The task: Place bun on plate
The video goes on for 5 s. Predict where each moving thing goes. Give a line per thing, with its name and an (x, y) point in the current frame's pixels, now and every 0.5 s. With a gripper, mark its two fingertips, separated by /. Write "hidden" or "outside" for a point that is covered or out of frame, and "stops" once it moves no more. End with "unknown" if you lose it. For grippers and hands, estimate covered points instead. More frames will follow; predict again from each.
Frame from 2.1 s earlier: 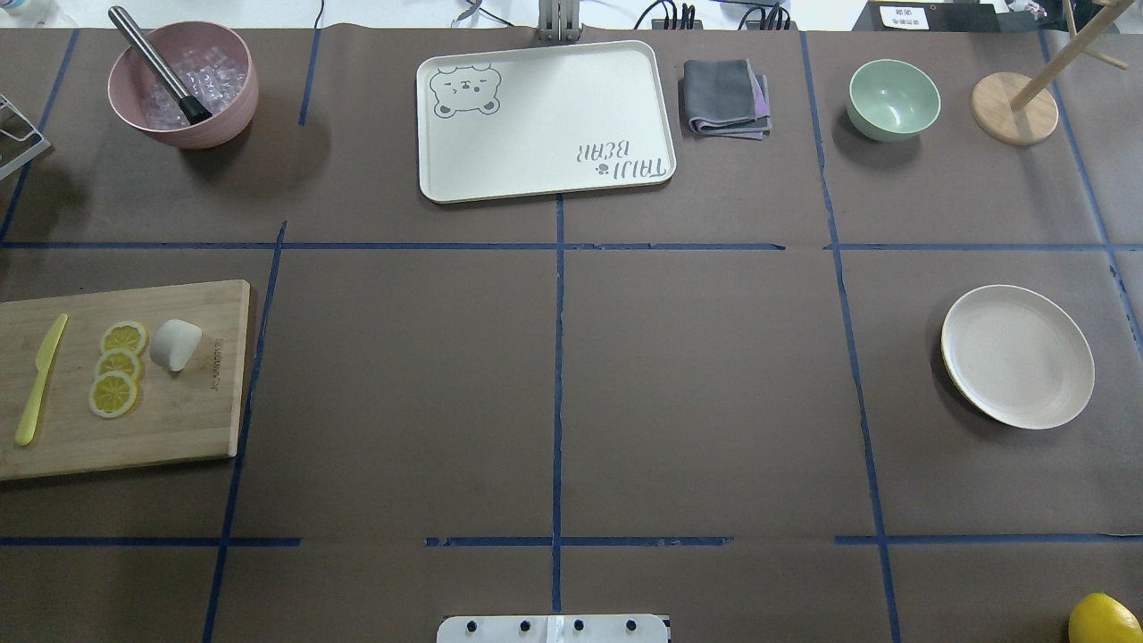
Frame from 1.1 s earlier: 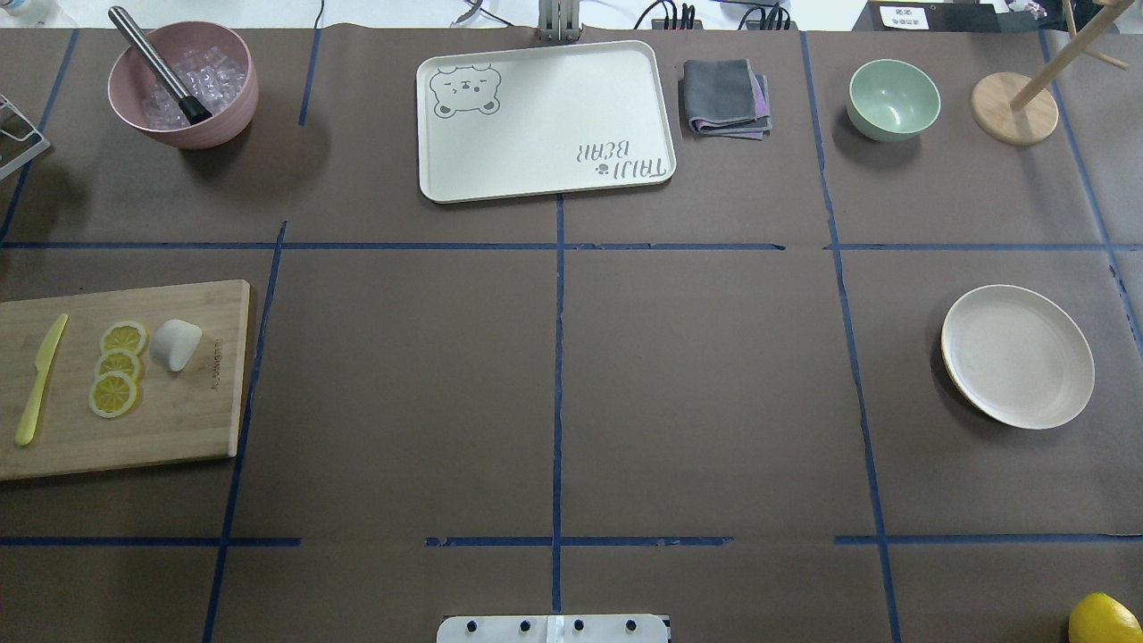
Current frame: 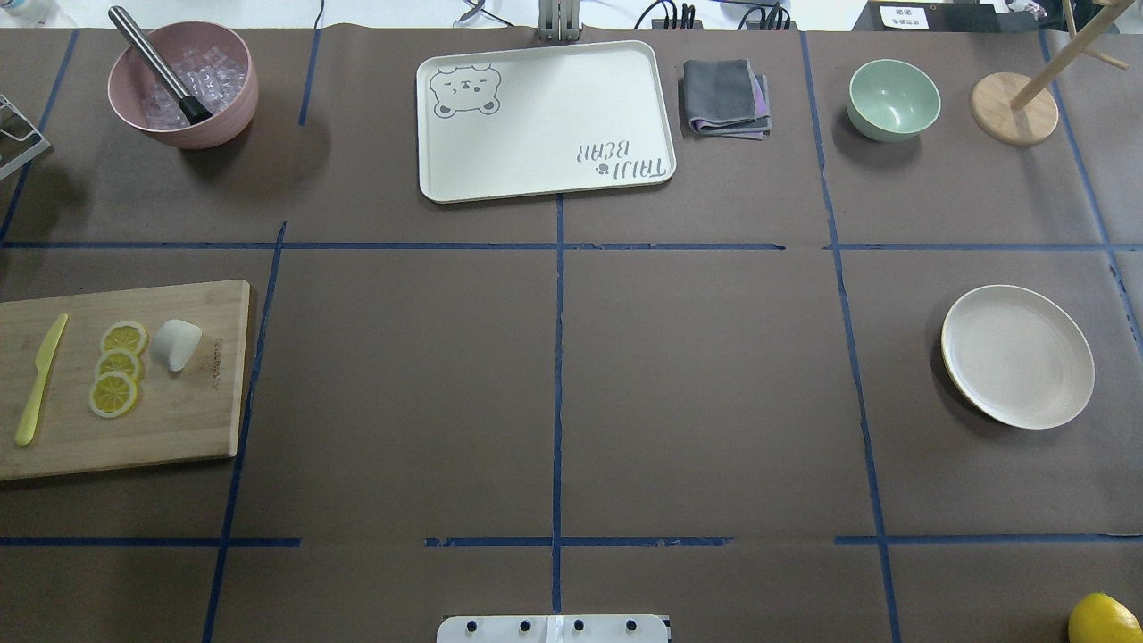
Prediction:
round white plate: (1018, 355) (1018, 355) (1018, 355) (1018, 355) (1018, 355) (1018, 355) (1002, 351) (932, 332) (776, 342) (620, 353) (557, 365)
robot's right gripper: outside outside (1069, 340)/(1125, 340) (1060, 339)/(1115, 341) (1064, 345)/(1113, 347) (1065, 354)/(1104, 355) (1074, 356)/(1083, 356) (1011, 323)/(1015, 323) (778, 301)/(781, 302) (647, 355)/(650, 356) (627, 378)/(630, 380)

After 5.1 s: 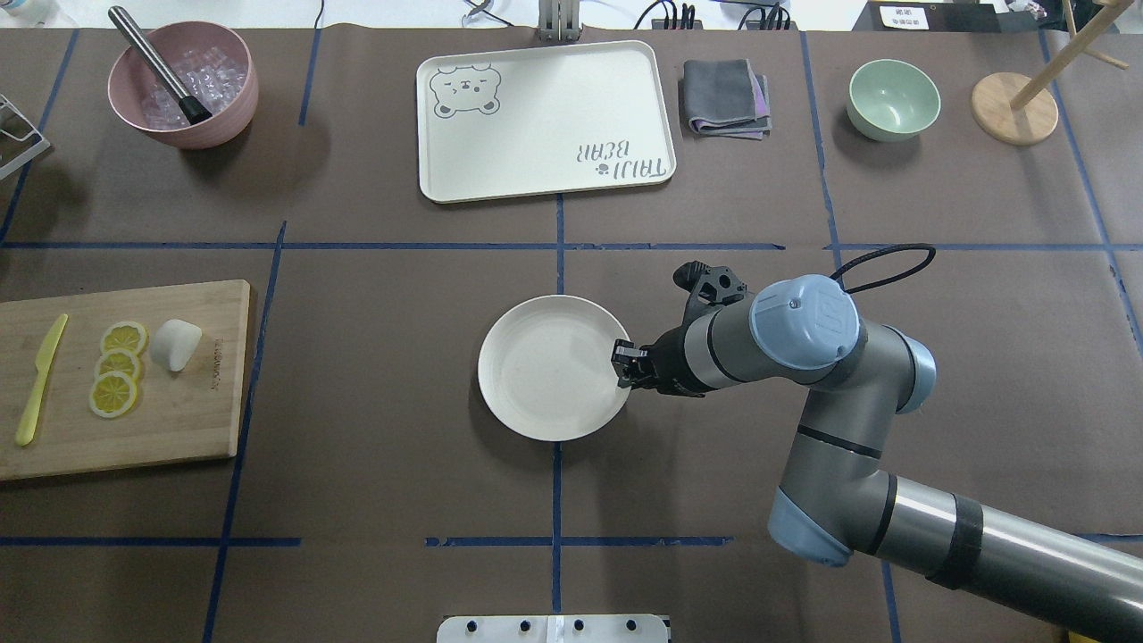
white bun: (175, 345) (175, 345) (175, 345) (175, 345) (175, 345) (175, 345) (175, 345) (175, 345) (193, 337) (216, 329) (238, 320)
robot's left gripper: outside outside outside outside/(49, 320) (88, 312)/(152, 328) (142, 331)/(202, 346) (147, 338)/(208, 353) (147, 341)/(207, 356) (156, 342)/(206, 354) (174, 345)/(201, 351) (227, 326)/(239, 328)
robot's right gripper: (626, 380)/(629, 381) (613, 371)/(644, 383) (703, 303)/(761, 335) (876, 287)/(935, 312) (1054, 293)/(1118, 299) outside outside stops

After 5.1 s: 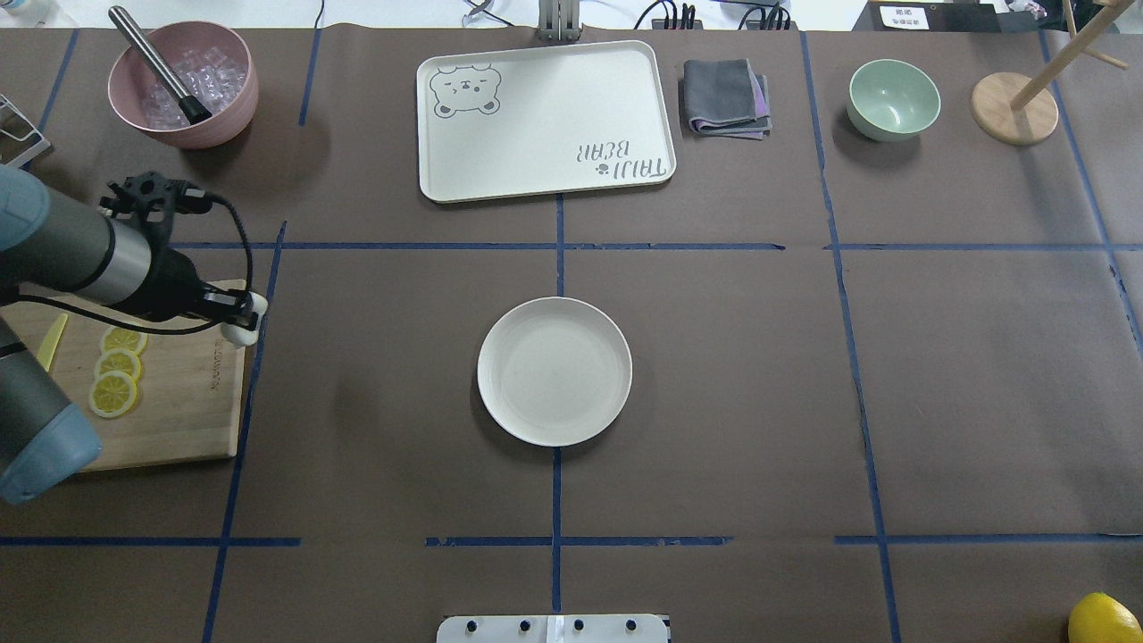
white bun: (243, 318) (454, 366) hidden hidden (550, 372) stops
robot's left gripper: (258, 321)/(271, 322) (471, 378)/(485, 376) (556, 376)/(570, 373) (549, 371)/(563, 368) (547, 376)/(564, 373) (533, 376)/(582, 366) (502, 368)/(572, 357) (359, 325)/(436, 327) (87, 262)/(163, 279) outside outside

